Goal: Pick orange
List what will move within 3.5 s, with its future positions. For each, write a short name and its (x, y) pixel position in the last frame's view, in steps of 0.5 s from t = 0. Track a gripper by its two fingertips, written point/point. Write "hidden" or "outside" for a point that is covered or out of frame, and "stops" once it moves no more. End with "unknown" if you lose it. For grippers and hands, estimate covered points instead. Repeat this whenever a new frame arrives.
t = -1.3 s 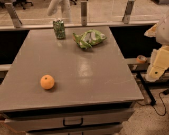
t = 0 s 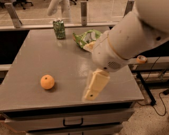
orange: (48, 82) (48, 82) (48, 82) (48, 82) (48, 82) (47, 81) (47, 76) (46, 72)
robot gripper: (86, 100)/(84, 47) (80, 98)/(81, 45) (71, 99)/(77, 50) (61, 97)/(70, 53) (51, 96)/(61, 55) (46, 93)/(54, 59) (42, 86)/(46, 68) (42, 80)/(45, 65)

